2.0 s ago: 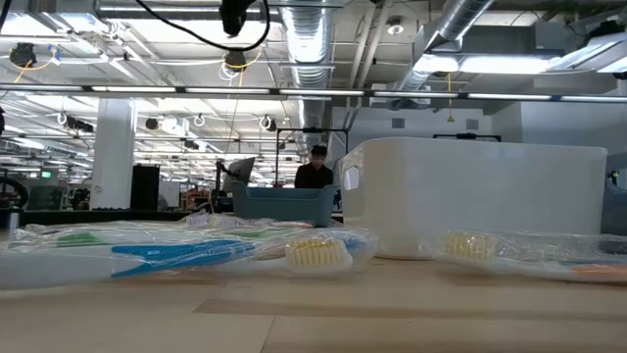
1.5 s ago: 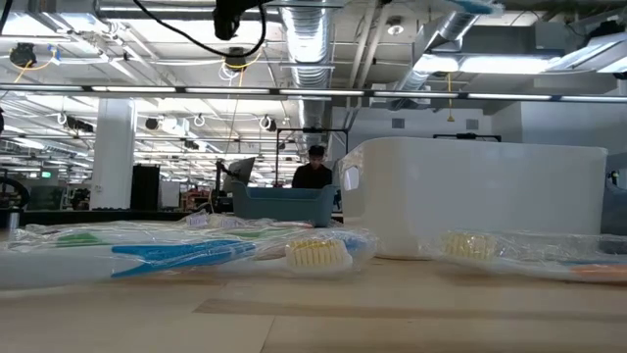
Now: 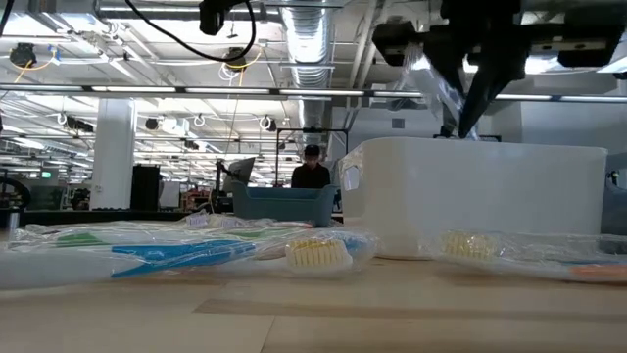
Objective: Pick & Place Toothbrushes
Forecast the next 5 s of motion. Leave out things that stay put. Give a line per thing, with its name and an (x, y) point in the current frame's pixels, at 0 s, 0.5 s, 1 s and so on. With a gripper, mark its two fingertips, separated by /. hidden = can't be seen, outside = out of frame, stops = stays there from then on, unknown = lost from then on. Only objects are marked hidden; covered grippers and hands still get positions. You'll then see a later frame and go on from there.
wrapped blue toothbrush: (449, 103) (446, 133) hidden hidden hidden hidden hidden hidden hidden hidden hidden
robot's left gripper: outside outside outside outside (295, 10)/outside (299, 8)/outside (256, 135)/(250, 98) (251, 196)/(237, 179) (243, 219)/(226, 213) (225, 254)/(202, 254) (203, 232)/(197, 230)
robot's right gripper: (455, 144)/(450, 143) (451, 167)/(446, 166) (450, 167)/(433, 164) (458, 162)/(428, 158) (424, 102)/(401, 103) (458, 31)/(444, 37) outside outside outside stops

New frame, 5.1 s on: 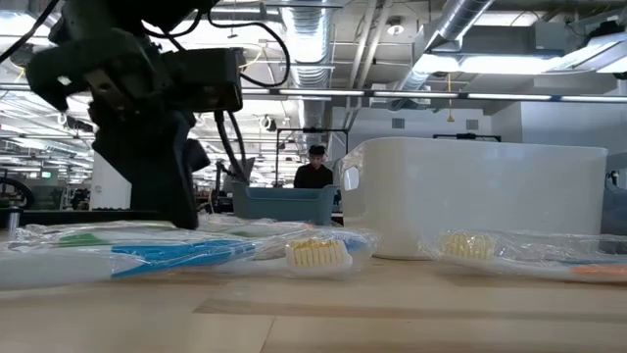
wrapped green toothbrush: (201, 234) (208, 230) (206, 233) (197, 236) (160, 114) (87, 98) (6, 114) hidden (10, 75) hidden hidden
robot's left gripper: (192, 230)/(190, 229) (188, 224)/(188, 224) (192, 231)/(183, 221) (186, 254)/(183, 252) (148, 118)/(148, 118) outside outside outside outside outside outside

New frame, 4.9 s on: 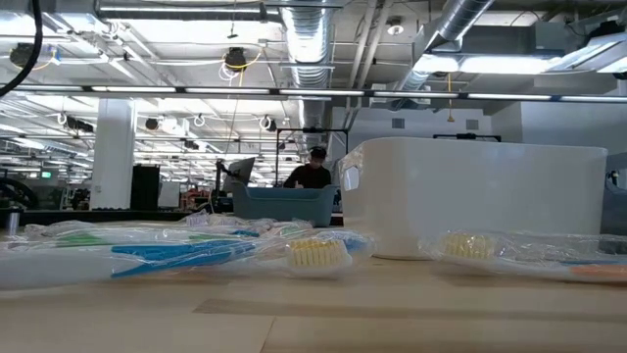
wrapped pale pink toothbrush: (113, 230) (113, 230) (113, 230) (113, 230) (113, 230) (113, 230) (113, 230) (113, 230) (103, 227) (178, 174) (233, 149)
robot's left gripper: outside outside outside (115, 12)/outside (141, 138)/(151, 131) (154, 188)/(158, 186) (138, 222)/(150, 221) (114, 241)/(124, 244) (121, 232)/(122, 232) (175, 170)/(176, 170) (266, 133)/(266, 132)
robot's right gripper: outside outside outside outside outside outside outside/(359, 1) outside/(359, 5) stops

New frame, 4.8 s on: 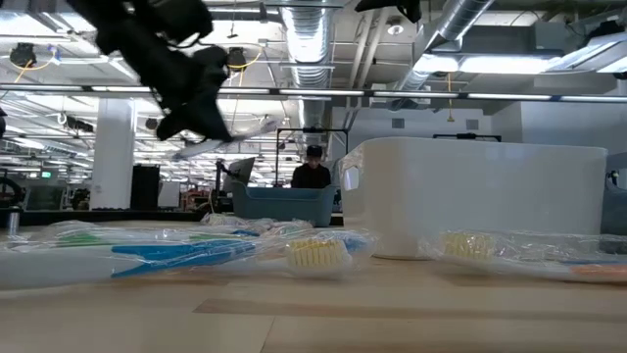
wrapped pale pink toothbrush: (223, 141) (248, 160) (273, 180) (287, 193) (285, 195) hidden hidden hidden hidden hidden hidden
robot's left gripper: (230, 143)/(231, 143) (288, 151)/(288, 151) (288, 171)/(288, 171) (281, 197)/(282, 197) (279, 198)/(286, 197) (292, 140)/(302, 135) (312, 82)/(321, 71) (326, 74)/(334, 58) (339, 45)/(347, 20) outside outside
robot's right gripper: outside/(357, 6) outside/(360, 9) (367, 11)/(370, 20) (367, 12)/(369, 20) (367, 12)/(369, 20) (372, 18)/(375, 27) (419, 47)/(423, 55) (434, 41)/(437, 50) outside outside outside

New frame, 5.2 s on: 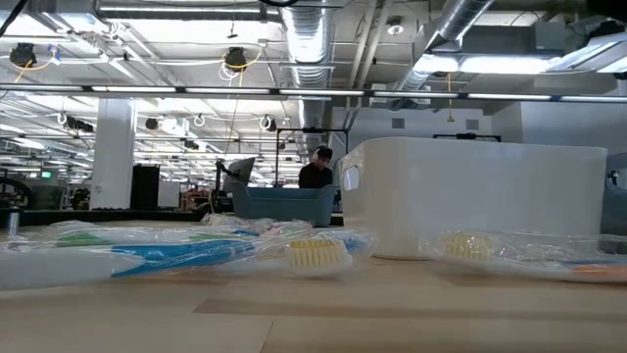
wrapped orange toothbrush: (544, 261) (544, 261) (544, 261) (544, 261) (544, 261) (547, 266) (550, 268) (556, 277) (525, 128) hidden hidden
robot's right gripper: outside outside outside outside/(618, 232) outside outside outside outside outside outside outside

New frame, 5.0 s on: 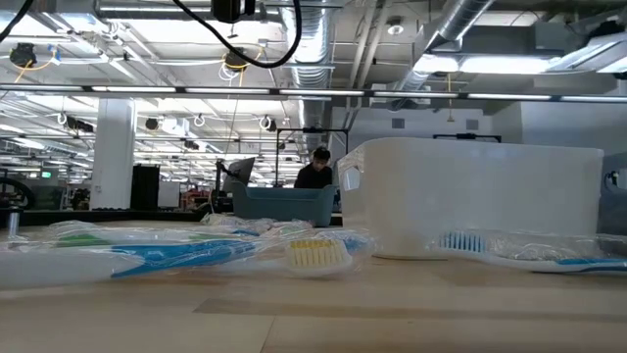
wrapped orange toothbrush: hidden hidden hidden (562, 25) (579, 39) (595, 74) (611, 150) hidden hidden hidden hidden
robot's right gripper: outside outside outside (622, 2)/(623, 2) (625, 27)/(625, 27) outside outside outside outside outside outside/(620, 53)

